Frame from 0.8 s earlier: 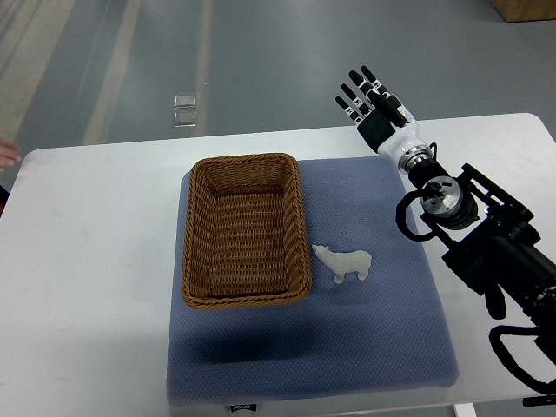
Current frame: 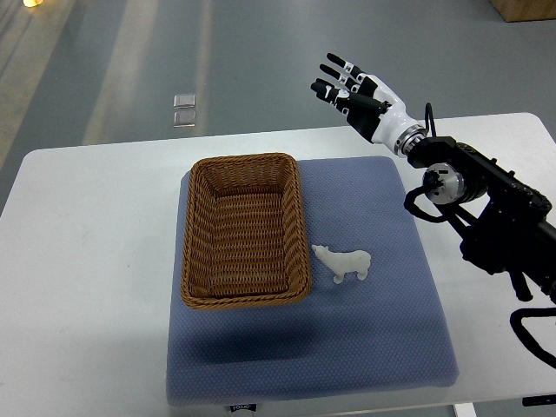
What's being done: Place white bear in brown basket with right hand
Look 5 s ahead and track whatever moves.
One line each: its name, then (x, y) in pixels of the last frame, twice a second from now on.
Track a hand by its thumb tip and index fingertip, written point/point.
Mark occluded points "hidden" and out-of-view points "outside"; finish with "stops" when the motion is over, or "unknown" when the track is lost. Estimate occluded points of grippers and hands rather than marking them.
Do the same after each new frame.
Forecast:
white bear figurine: (343, 263) (343, 263) (343, 263) (343, 263) (343, 263) (343, 263) (342, 264) (348, 235) (340, 166) (287, 151) (234, 198)
right robot hand: (314, 86)/(329, 56) (357, 190)/(321, 147) (354, 207)/(312, 166) (358, 241)/(324, 196) (359, 279)/(326, 233) (348, 276)/(320, 244) (343, 274)/(325, 248) (346, 243)/(334, 220) (340, 175)/(327, 150) (286, 161)/(273, 135) (231, 209)/(220, 185)

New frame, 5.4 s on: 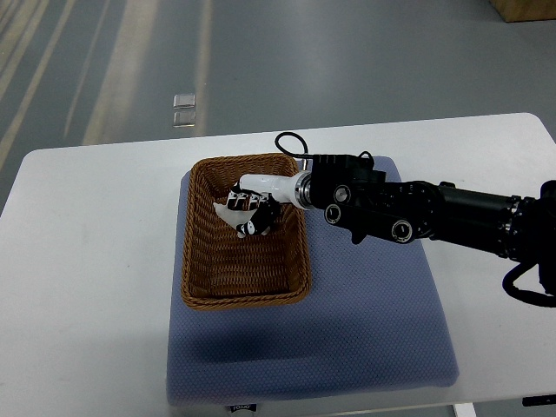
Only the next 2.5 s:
right robot hand: (240, 229)/(229, 206) (274, 153)/(279, 123) (308, 76)/(329, 40) (341, 72)/(354, 37) (374, 87)/(372, 56) (407, 101)/(391, 74)

